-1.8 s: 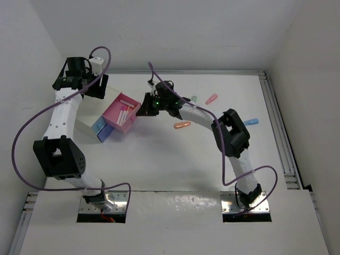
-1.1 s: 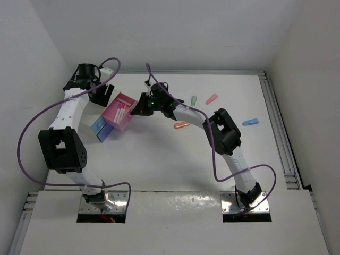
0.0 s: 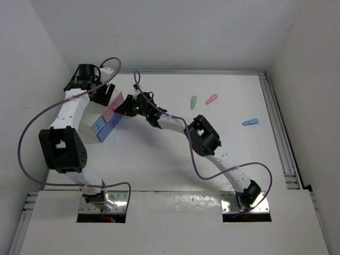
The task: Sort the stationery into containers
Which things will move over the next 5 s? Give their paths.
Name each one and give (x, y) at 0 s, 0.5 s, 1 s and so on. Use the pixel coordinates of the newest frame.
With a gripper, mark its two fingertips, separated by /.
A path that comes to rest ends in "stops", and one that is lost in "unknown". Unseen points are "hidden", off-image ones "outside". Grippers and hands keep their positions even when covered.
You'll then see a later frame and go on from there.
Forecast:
robot's left gripper: (96, 97)/(108, 103) (93, 95)/(106, 99) (77, 74)/(93, 77) (70, 99)/(84, 99) (71, 104)/(84, 104) (70, 106)/(83, 105) stops
robot's right gripper: (115, 111)/(116, 111) (117, 115)/(120, 115) (132, 121)/(137, 111) (116, 120)/(120, 117) (100, 128)/(106, 127) (97, 124)/(103, 122) (98, 125)/(103, 125) (97, 124)/(101, 123) (96, 125)/(99, 124) (97, 125)/(98, 125) (101, 127)/(102, 127)

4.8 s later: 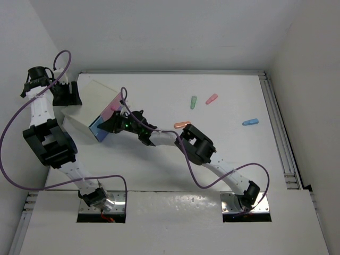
light blue drawer: (91, 122) (96, 125) (100, 127) (103, 127) (106, 127) stops
orange utility knife: (182, 125) (182, 125) (182, 125) (182, 125) (182, 125) hidden hidden (182, 125) (182, 125) (175, 123) (151, 110)
robot's left gripper: (68, 104)/(81, 104) (67, 102)/(81, 101) (68, 102)/(81, 101) (70, 101)/(83, 100) (76, 95)/(89, 95) (117, 74)/(129, 80) (167, 113)/(174, 122) (175, 118)/(183, 127) (181, 121)/(187, 127) (180, 123)/(182, 126) (152, 91)/(155, 95)
robot's right gripper: (99, 126)/(100, 126) (104, 129)/(105, 129) (111, 132)/(112, 132) (118, 134)/(119, 134) (120, 134)/(125, 132) (170, 105)/(178, 104) (228, 112)/(240, 115) (239, 121)/(251, 125) (239, 120)/(251, 125) (239, 121)/(251, 125) (230, 121)/(242, 125)

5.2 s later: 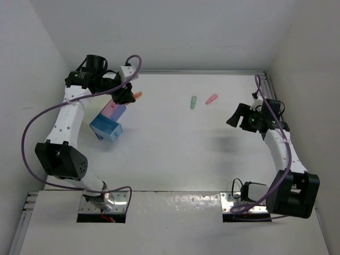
orange utility knife: (134, 98) (113, 113) (104, 117) (106, 128) (107, 131) stops
blue utility knife: hidden hidden hidden (250, 122) (250, 122) (250, 122) (247, 121) (235, 116) (180, 111) (157, 111) (154, 113)
robot's left gripper: (133, 95)/(135, 100) (113, 111)/(114, 116) (105, 115)/(105, 120) (103, 94)/(106, 108) (121, 86)/(126, 99) (126, 88)/(130, 100) (126, 90)/(131, 102) (124, 94)/(131, 104) (142, 98)/(147, 108) (155, 105)/(159, 112) (152, 103)/(155, 110)
robot's right gripper: (227, 122)/(239, 125) (225, 121)/(236, 124) (224, 121)/(237, 124) (233, 113)/(245, 112) (246, 119)/(252, 107) (250, 123)/(250, 112) (250, 125)/(248, 119) (236, 121)/(236, 118) (175, 116)/(176, 113) (153, 112)/(154, 110) (152, 114)/(153, 111)

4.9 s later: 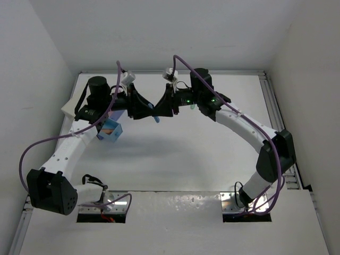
blue utility knife: (154, 113) (155, 113) (152, 113) (131, 116) (100, 123) (102, 125) (105, 126) stops
robot's left gripper: (154, 105)/(156, 111) (151, 101)/(153, 107) (153, 104)/(154, 106) (128, 91)/(131, 93) (105, 113)/(109, 116) (97, 107)/(108, 113) (97, 98)/(109, 103) (99, 98)/(111, 103) stops
robot's right gripper: (152, 113)/(152, 111) (152, 114)/(152, 111) (150, 113)/(151, 111) (157, 108)/(160, 101) (173, 97)/(181, 92) (185, 96)/(194, 94) (187, 100)/(197, 99) (192, 96)/(200, 96) (190, 96)/(199, 95) (187, 96)/(198, 96) (185, 96)/(195, 98)

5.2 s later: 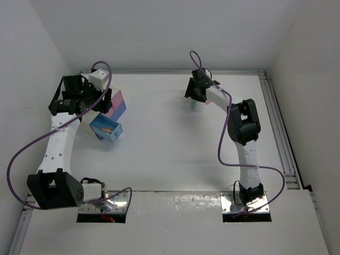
green utility knife: (193, 103) (193, 103) hidden (164, 100) (141, 103) (136, 110) (124, 114) (112, 118) (103, 122) (104, 123) (106, 123)
robot's left gripper: (99, 99)/(111, 104) (100, 100)/(112, 105) (103, 101)/(115, 105) (129, 107)/(136, 111) (131, 104)/(138, 107) (135, 104)/(138, 104) (133, 106)/(135, 106) (104, 97)/(107, 98) (103, 114)/(107, 115) (101, 113)/(111, 116) (105, 111)/(115, 113)
robot's right gripper: (188, 97)/(197, 100) (194, 104)/(201, 106) (194, 110)/(196, 110) (154, 101)/(156, 100) (142, 108)/(144, 106) (137, 114)/(138, 112) (136, 117)/(141, 110) (167, 97)/(176, 94) (187, 96)/(197, 97) (201, 96)/(210, 100) (207, 97)/(214, 102)

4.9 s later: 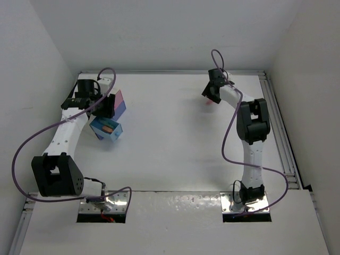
pink utility knife: (211, 99) (211, 102) (210, 105) (209, 108) (184, 110) (151, 112) (146, 113) (139, 133) (110, 141) stops
robot's left gripper: (104, 111)/(114, 113) (105, 109)/(115, 110) (104, 110)/(114, 111) (107, 103)/(117, 105) (128, 117)/(136, 118) (142, 112)/(147, 114) (145, 106)/(147, 107) (130, 103)/(130, 103) (115, 107)/(122, 111) (93, 116)/(94, 116) (81, 140)/(83, 140)
robot's right gripper: (207, 96)/(214, 100) (209, 98)/(213, 101) (212, 100)/(212, 100) (209, 109)/(210, 109) (182, 111)/(183, 111) (153, 112)/(153, 112) (148, 112)/(148, 112) (154, 107)/(157, 106) (160, 115)/(166, 113) (158, 128)/(161, 127) (159, 127)/(162, 126)

